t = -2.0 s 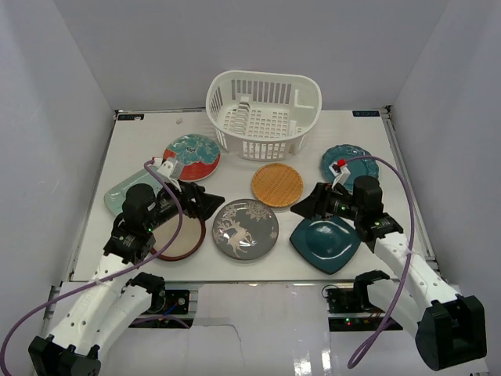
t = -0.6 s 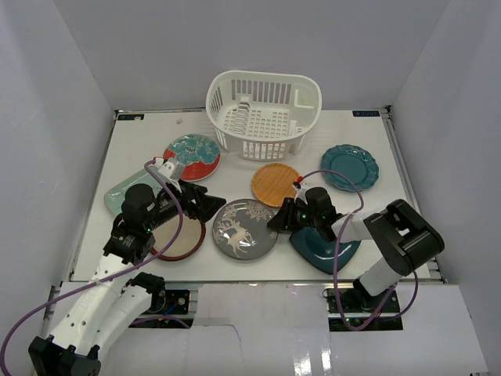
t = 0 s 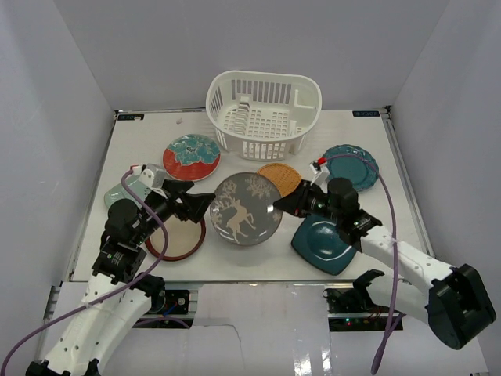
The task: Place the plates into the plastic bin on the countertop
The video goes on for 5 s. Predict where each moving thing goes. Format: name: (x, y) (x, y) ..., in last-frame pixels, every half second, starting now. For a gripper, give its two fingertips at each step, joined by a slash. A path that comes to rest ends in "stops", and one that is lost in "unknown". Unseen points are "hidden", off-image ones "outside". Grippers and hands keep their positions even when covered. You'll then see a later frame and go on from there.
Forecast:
gray reindeer plate: (246, 208) (258, 103) (258, 107) (258, 117) (258, 124) stops
red and teal floral plate: (192, 157) (192, 157) (192, 157) (192, 157) (192, 157) (192, 157) (192, 157) (192, 157) (198, 169) (203, 153) (248, 88)
robot's left gripper: (194, 182)/(214, 192) (183, 180)/(206, 186) (188, 182)/(211, 187) (192, 185)/(214, 188) (187, 184)/(210, 185) (171, 174)/(195, 176) (168, 176)/(191, 179) (171, 177)/(195, 182) (169, 177)/(193, 182) (150, 177)/(176, 179) (154, 178)/(179, 181)
robot's right gripper: (274, 202)/(274, 202) (287, 104)/(287, 104) (279, 105)/(279, 105) (271, 111)/(284, 114) (267, 116)/(286, 118) (215, 177)/(230, 180) (206, 170)/(217, 180) (208, 171)/(208, 172) (215, 180)/(215, 181) (213, 172)/(214, 173) (269, 96)/(270, 96)

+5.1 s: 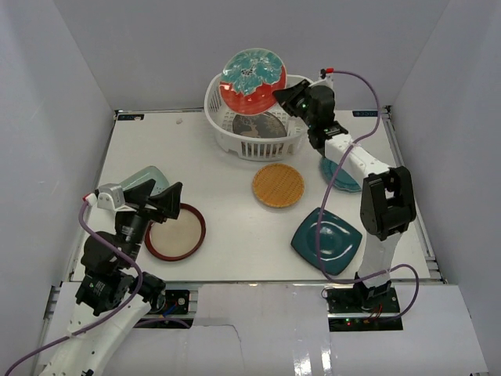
red and teal floral plate: (253, 81) (255, 115) (256, 117) (264, 121) stops
cream plate with dark red rim: (176, 232) (176, 232) (176, 232) (176, 232) (176, 232) (176, 232) (188, 226) (219, 200) (252, 107) (263, 118) (267, 119)
robot's right gripper: (273, 93)/(274, 93) (275, 119)/(276, 119) (272, 115)/(283, 123) (267, 108)/(287, 113) (219, 180)/(221, 179) (204, 229)/(215, 227) (198, 228)/(198, 228) (246, 191)/(246, 191) (282, 98)/(282, 98) (287, 116)/(287, 117) (281, 112)/(295, 116)

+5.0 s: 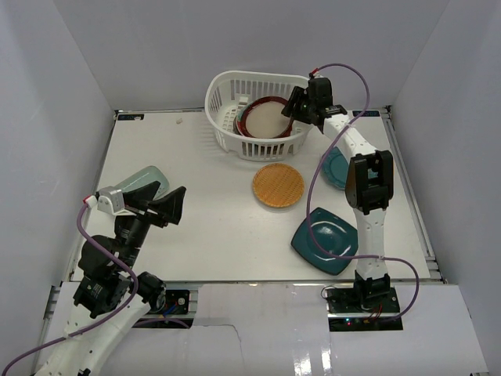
teal scalloped plate: (349, 168) (349, 168) (349, 168) (349, 167) (349, 161) (341, 113) (268, 99) (262, 111) (266, 119) stops
robot's left gripper: (160, 180)/(184, 186) (159, 180)/(184, 186) (157, 181)/(181, 187) (157, 182)/(181, 188) (159, 181)/(183, 187) (161, 181)/(185, 187) (163, 180)/(188, 186) (164, 180)/(188, 186) (164, 180)/(188, 186) (166, 181)/(190, 187) (231, 214)/(244, 217)
robot's right gripper: (282, 112)/(295, 116) (285, 104)/(306, 109) (356, 146)/(365, 153) (360, 184)/(364, 197) (362, 182)/(362, 182) (354, 119)/(355, 119) (288, 99)/(288, 100) (279, 105)/(286, 111) (283, 102)/(303, 110) (309, 154)/(320, 156) (319, 179)/(328, 181)

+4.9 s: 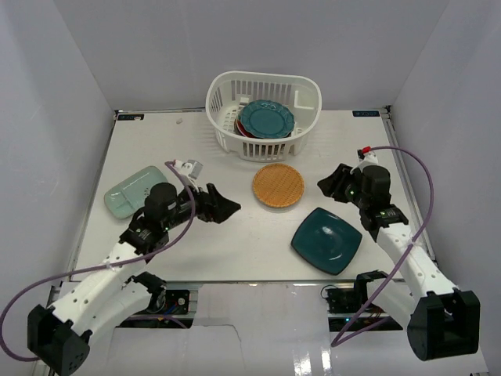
dark teal square plate: (326, 241) (326, 241) (326, 241) (308, 245) (290, 250) (272, 221) (278, 219) (278, 190) (276, 111) (272, 106) (263, 110)
robot's left gripper: (224, 200)/(240, 205) (264, 240)/(276, 242) (289, 236)/(301, 236) (301, 238)/(302, 238) (277, 251)/(277, 251) (244, 226)/(244, 226) (250, 221)/(250, 221) (239, 195)/(250, 196) (180, 185)/(203, 190) (184, 190)/(209, 195) (182, 188)/(206, 193)
robot's right gripper: (318, 183)/(328, 185) (314, 179)/(322, 179) (311, 189)/(318, 188) (309, 196)/(316, 195) (305, 204)/(319, 203) (306, 215)/(321, 215) (297, 223)/(304, 224) (299, 194)/(299, 194) (295, 112)/(296, 112) (287, 99)/(288, 100) (275, 108)/(282, 112)

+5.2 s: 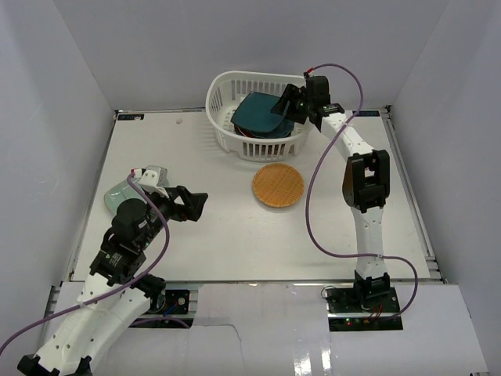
orange woven plate: (278, 185) (278, 185) (278, 185) (278, 186) (279, 188) (281, 161) (277, 102) (277, 110) (276, 114) stops
robot's left gripper: (182, 188)/(206, 193) (182, 188)/(206, 192) (181, 187)/(205, 191) (181, 187)/(205, 190) (181, 188)/(205, 191) (182, 188)/(206, 190) (185, 190)/(206, 184) (177, 198)/(192, 181) (143, 211)/(149, 189) (143, 221)/(145, 202) (140, 204)/(141, 199)
robot's right gripper: (272, 110)/(286, 116) (275, 118)/(296, 118) (300, 136)/(307, 137) (295, 191)/(305, 197) (299, 193)/(300, 193) (307, 158)/(307, 158) (297, 100)/(297, 100) (284, 96)/(298, 104) (288, 111)/(304, 118) (275, 133)/(288, 130) (267, 139)/(279, 135)

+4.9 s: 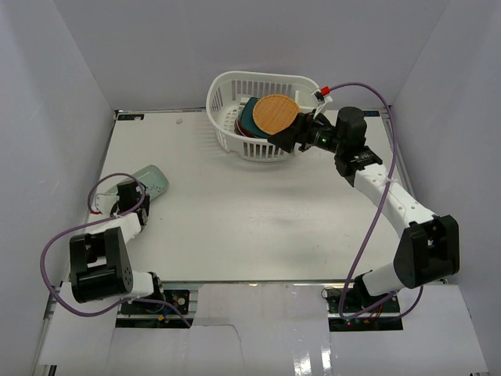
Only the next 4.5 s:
pale green rectangular plate: (136, 190) (156, 192) (184, 190) (222, 194) (246, 154) (280, 101) (275, 104) (271, 117) stops
robot's left gripper: (141, 209)/(142, 199) (143, 201)/(143, 201) (164, 196)/(164, 196) (204, 190)/(204, 190) (198, 161)/(219, 162) (197, 168)/(220, 172) (198, 168)/(221, 172) (198, 169)/(221, 173) (193, 168)/(217, 171) (187, 167)/(211, 169)
robot's right gripper: (268, 138)/(280, 134) (249, 151)/(261, 145) (222, 182)/(235, 173) (228, 200)/(241, 195) (254, 167)/(255, 167) (292, 97)/(293, 97) (283, 110)/(285, 112) (274, 111)/(290, 118) (284, 105)/(303, 108) (304, 177)/(323, 173)

